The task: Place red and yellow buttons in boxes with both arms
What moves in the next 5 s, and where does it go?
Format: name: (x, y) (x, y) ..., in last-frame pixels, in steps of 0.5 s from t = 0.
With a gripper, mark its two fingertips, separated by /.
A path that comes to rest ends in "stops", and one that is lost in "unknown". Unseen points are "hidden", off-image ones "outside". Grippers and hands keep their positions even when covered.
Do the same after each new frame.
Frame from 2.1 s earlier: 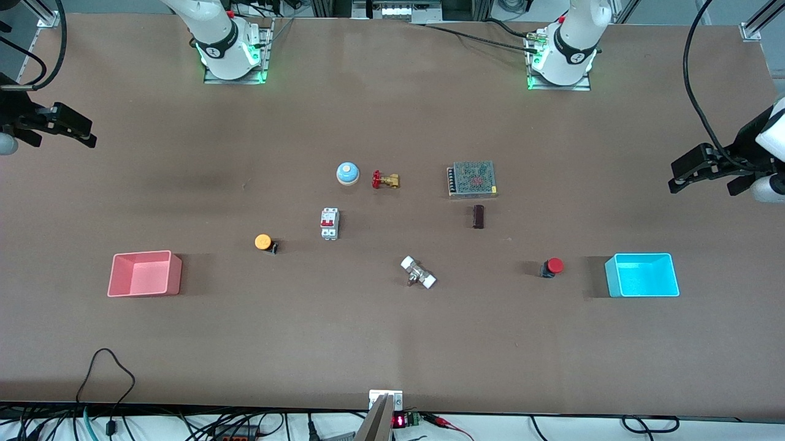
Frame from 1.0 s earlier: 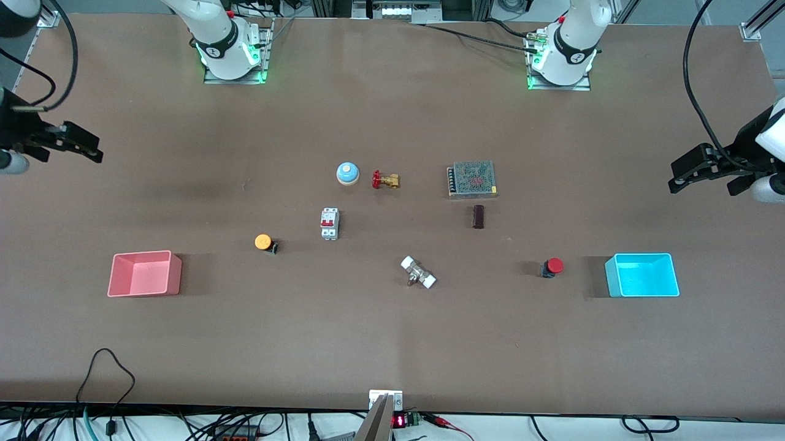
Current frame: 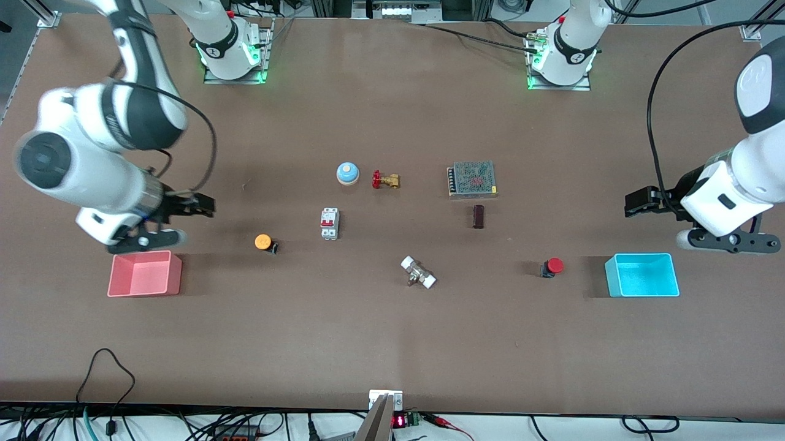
yellow push button: (266, 244) (266, 244) (266, 244) (266, 244) (266, 244) (266, 244) (266, 244) (239, 253) (199, 267) (158, 269) (137, 269)
red push button: (552, 267) (552, 267) (552, 267) (552, 267) (552, 267) (552, 267) (552, 267) (563, 271) (580, 276) (609, 277) (636, 275)
robot's left gripper: (628, 212)/(675, 216) (622, 218)/(665, 220) (603, 226)/(643, 226) (569, 244)/(605, 243) (548, 261)/(583, 260) (545, 264)/(578, 262) (539, 265)/(566, 263) (544, 264)/(559, 263) (561, 271)/(575, 269) (609, 278)/(624, 276) (638, 273)/(653, 271)
robot's right gripper: (167, 220)/(207, 214) (216, 244)/(252, 243) (252, 249)/(286, 248) (241, 252)/(274, 253) (243, 245)/(276, 246) (243, 243)/(276, 244) (252, 244)/(273, 245) (255, 247)/(269, 247) (205, 266)/(220, 268) (147, 273)/(163, 273) (119, 268)/(135, 268)

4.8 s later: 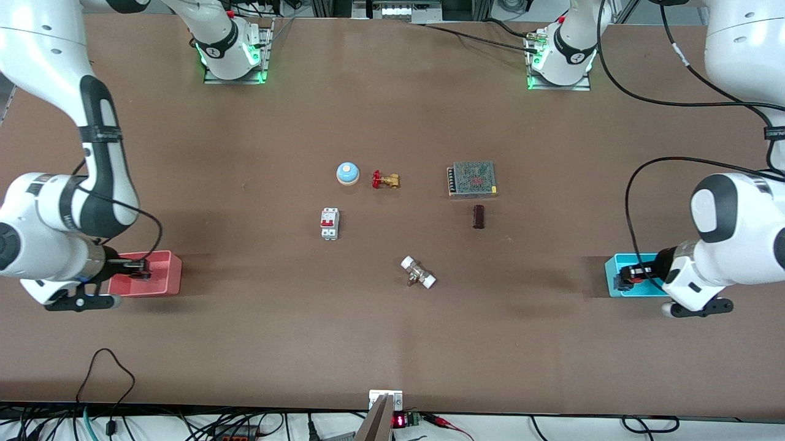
red push button: (627, 277) (646, 273) (650, 273) (643, 274) stops
robot's left gripper: (623, 274)/(638, 273) (653, 269)/(668, 268) (642, 271)/(656, 270) (638, 271)/(652, 270) (633, 276)/(655, 274) (627, 285)/(661, 284) (627, 279)/(665, 276) (670, 237)/(716, 235) (678, 197)/(728, 196) (675, 178)/(726, 177) (674, 168)/(726, 168)
robot's right gripper: (126, 270)/(142, 270) (129, 269)/(144, 269) (136, 273)/(151, 272) (138, 273)/(153, 272) (126, 274)/(157, 273) (103, 275)/(139, 275) (76, 251)/(119, 247) (61, 186)/(108, 185) (34, 166)/(83, 168) (35, 164)/(85, 166) (29, 144)/(80, 145)

